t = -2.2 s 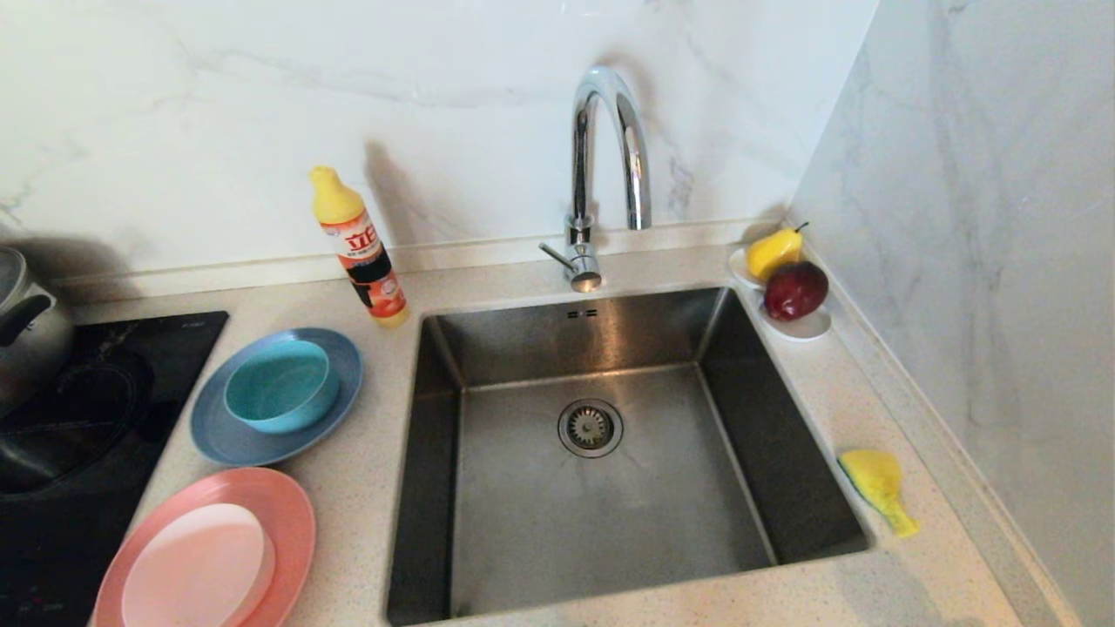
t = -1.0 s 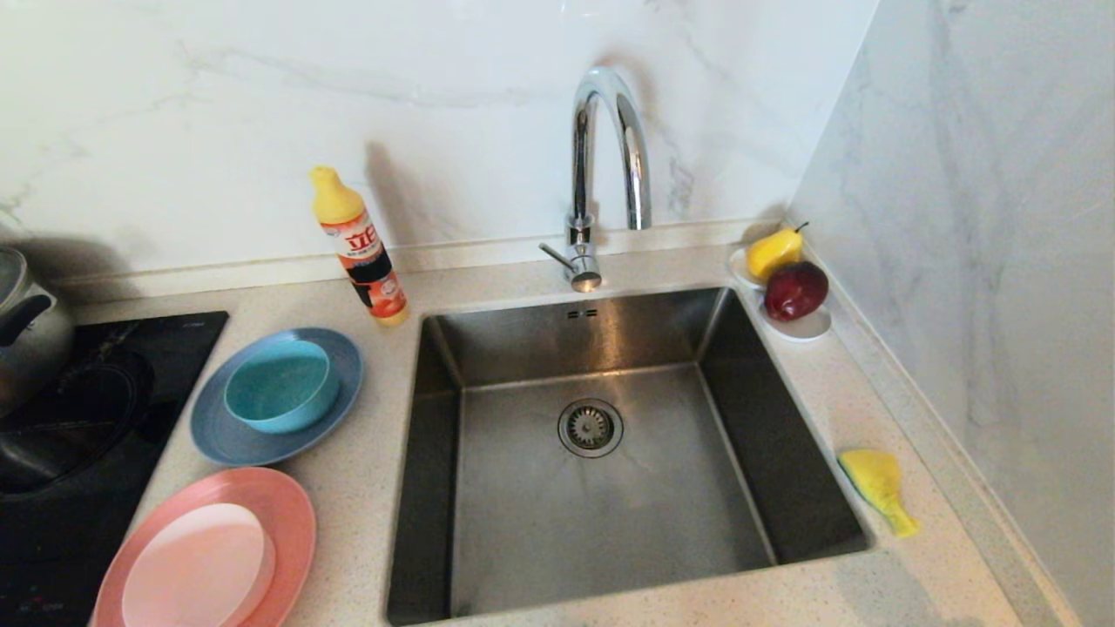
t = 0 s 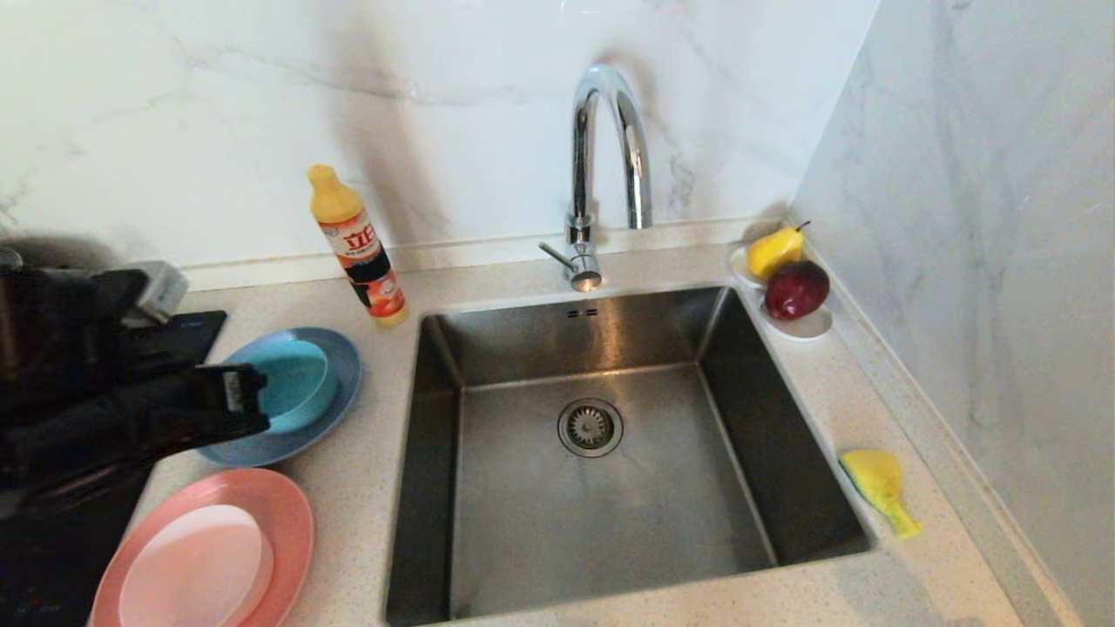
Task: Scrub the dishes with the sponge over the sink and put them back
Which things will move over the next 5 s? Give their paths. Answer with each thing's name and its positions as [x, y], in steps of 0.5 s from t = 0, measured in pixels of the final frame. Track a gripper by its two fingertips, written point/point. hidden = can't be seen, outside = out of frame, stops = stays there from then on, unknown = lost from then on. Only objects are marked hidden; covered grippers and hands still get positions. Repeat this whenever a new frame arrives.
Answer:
yellow and orange dish soap bottle: [359, 249] [359, 249] [359, 249] [359, 249] [359, 249] [359, 249] [361, 246] [366, 241] [371, 239] [371, 233] [325, 184]
robot's left gripper: [256, 379]/[258, 379] [281, 348]/[331, 346] [293, 315]/[363, 311] [323, 299]/[398, 295] [333, 287]/[408, 281] [344, 280]/[417, 274] [350, 267]/[421, 260] [355, 263]/[425, 256] [366, 262]/[413, 257] [372, 262]/[405, 258] [333, 221]/[371, 215]

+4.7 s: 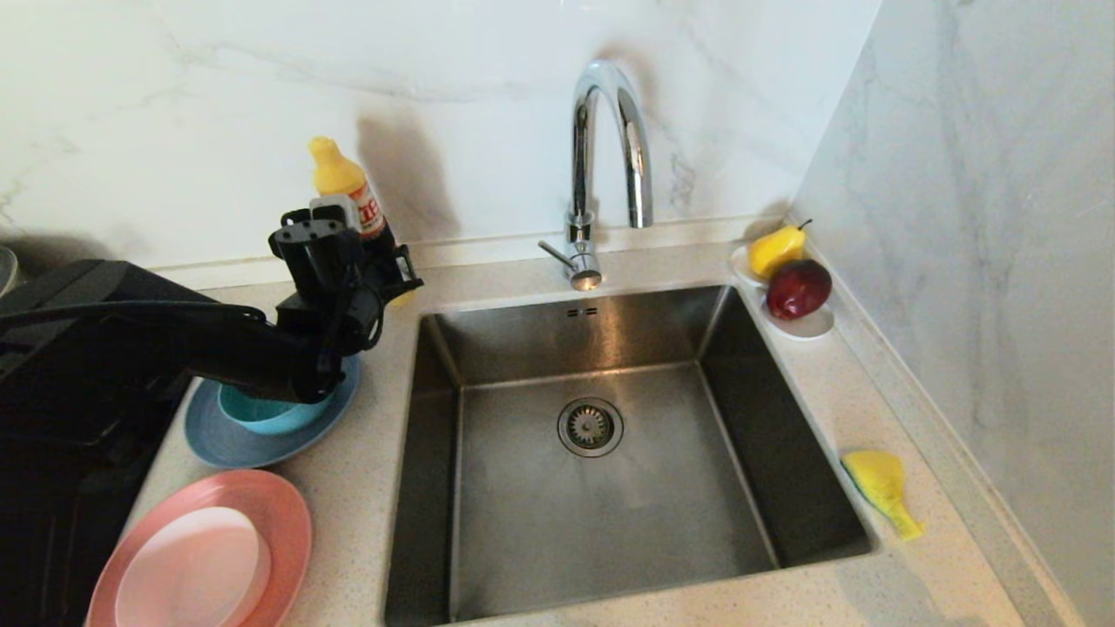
yellow and orange dish soap bottle: [362, 225] [291, 149] [216, 84] [188, 31] [330, 21] [517, 30] [686, 62] hidden hidden [923, 401] [894, 442]
robot's left gripper: [361, 252]/[396, 247] [303, 198]/[347, 192] [231, 137]/[295, 136] [187, 33]/[260, 34] outside outside [664, 2]/[761, 31] [795, 144]/[886, 191] [843, 271]/[916, 326] [805, 384]/[848, 442] [780, 452]/[805, 507]

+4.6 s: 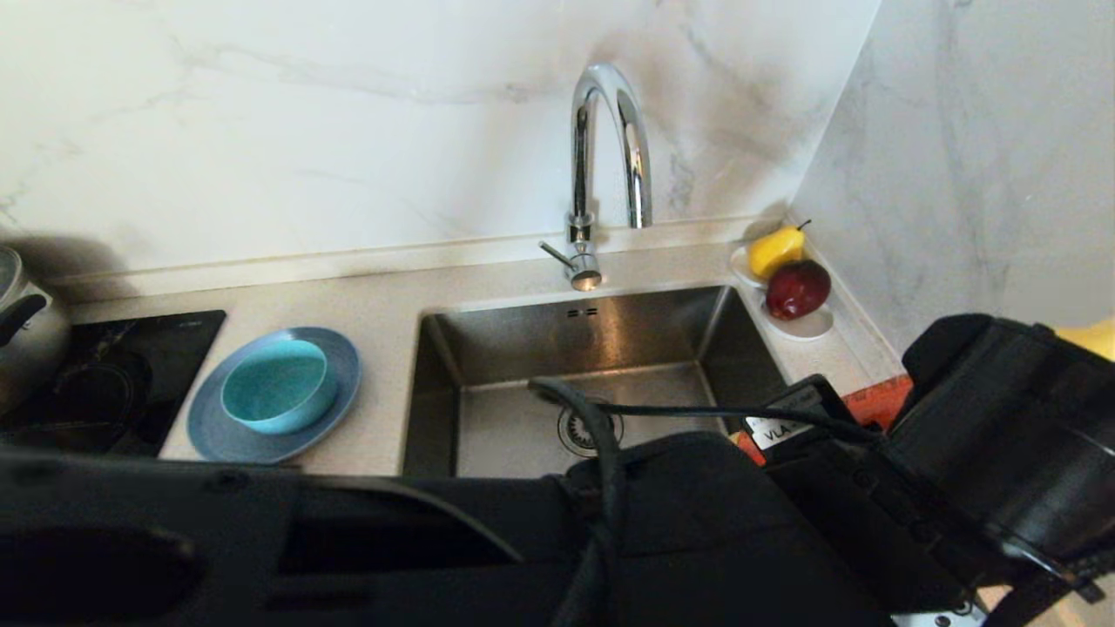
yellow and orange dish soap bottle: [923, 401] [886, 452] [849, 504] [820, 540] [808, 544] [797, 548] [791, 547] [792, 542] [790, 532] [791, 520] [785, 510]
robot's left gripper: [802, 399]/[841, 456] [773, 462]/[797, 516] [756, 487]/[773, 537] [735, 502]/[747, 553] [725, 507]/[734, 555] [716, 508]/[722, 554] [721, 505]/[725, 549] [724, 494]/[725, 538] [726, 485]/[722, 529] [735, 469]/[727, 512] [725, 458]/[714, 500]

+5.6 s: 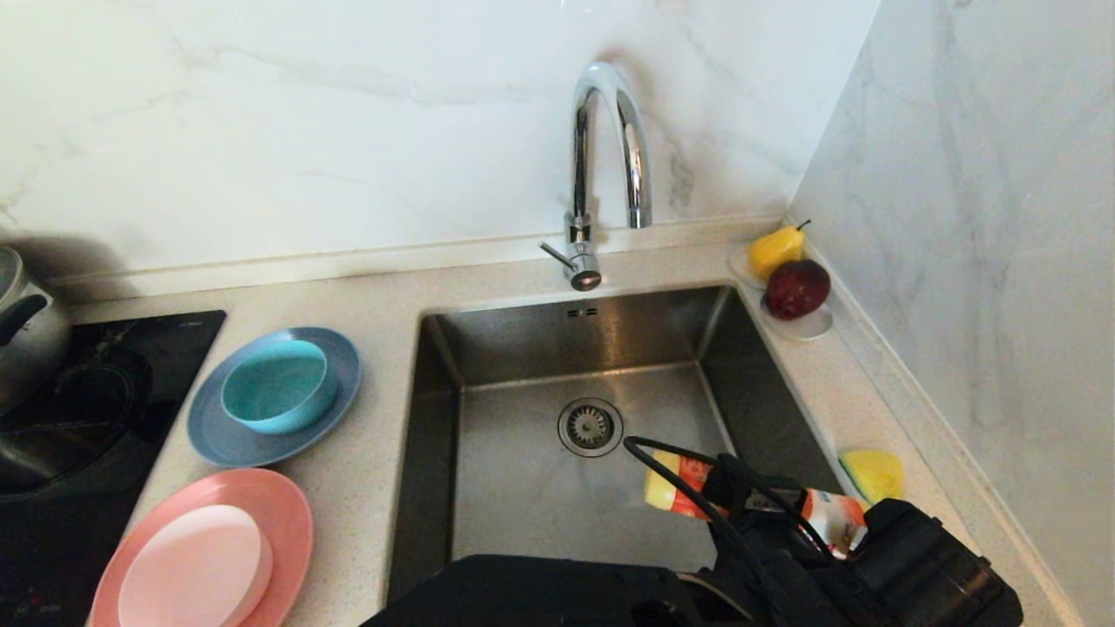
yellow and orange dish soap bottle: [782, 507] [787, 502] [780, 497] [770, 482] [768, 479] [770, 471] [772, 461] [768, 449] [765, 446] [765, 448] [770, 438]
robot's left gripper: [723, 456]/[712, 498] [729, 453]/[720, 493] [724, 450]/[714, 490] [712, 438]/[704, 476] [711, 436]/[703, 473] [719, 429]/[710, 465] [716, 419]/[707, 455] [713, 406]/[705, 442] stops

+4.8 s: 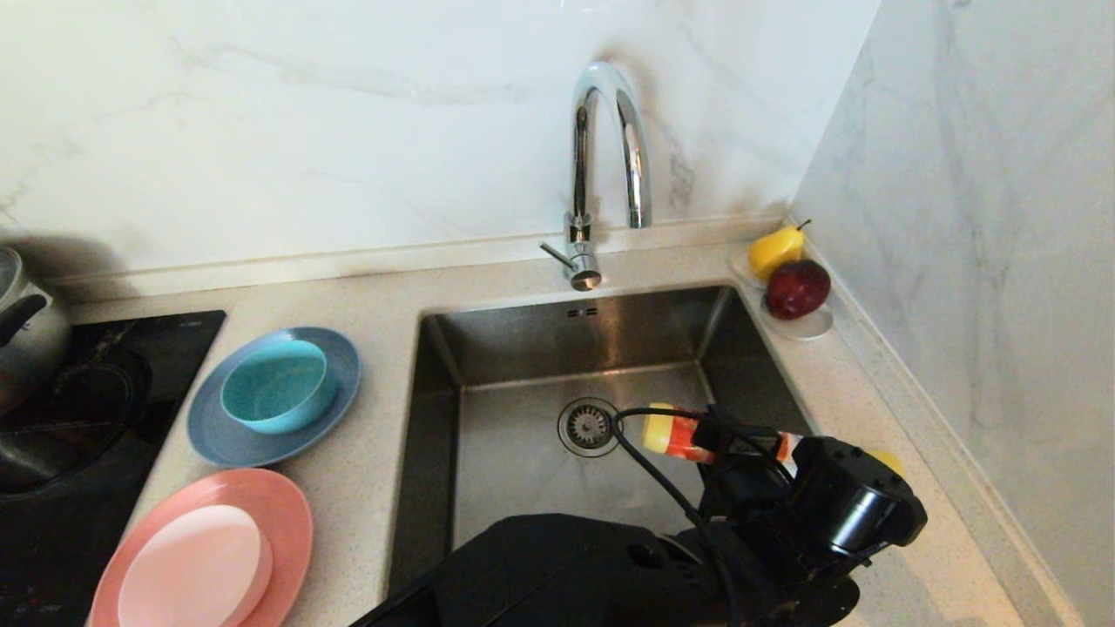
yellow and orange dish soap bottle: [767, 449] [775, 420] [806, 294] [836, 169] hidden hidden hidden hidden [233, 206] [262, 212] [300, 222]
robot's left gripper: [711, 407]/[700, 442] [718, 384]/[713, 419] [732, 326]/[745, 361] [719, 192]/[765, 225] [648, 14]/[731, 29] outside outside [105, 169]/[169, 154] [205, 254]/[253, 240] [287, 271]/[327, 259] [307, 274]/[344, 261]

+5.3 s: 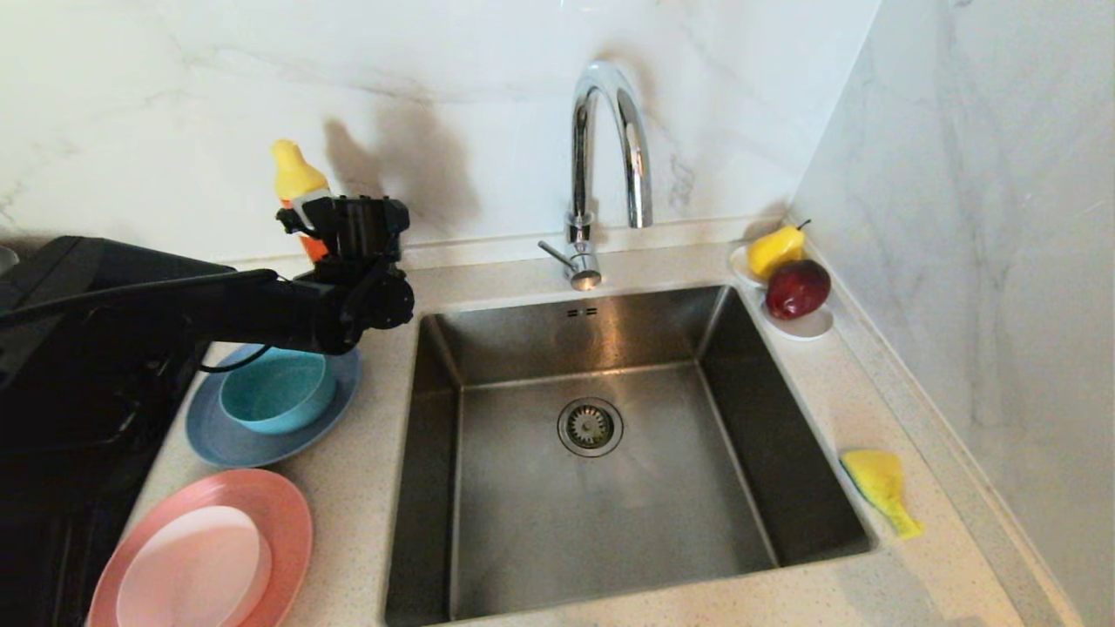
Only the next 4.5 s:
robot's left gripper: [313, 276]/[349, 262] [311, 266]/[344, 251] [314, 273]/[345, 256] [316, 280]/[348, 263] [309, 285]/[355, 260] [284, 268]/[346, 236] [192, 196]/[281, 155] [72, 131]/[154, 109] [67, 211]/[69, 211] [242, 288]/[243, 288]

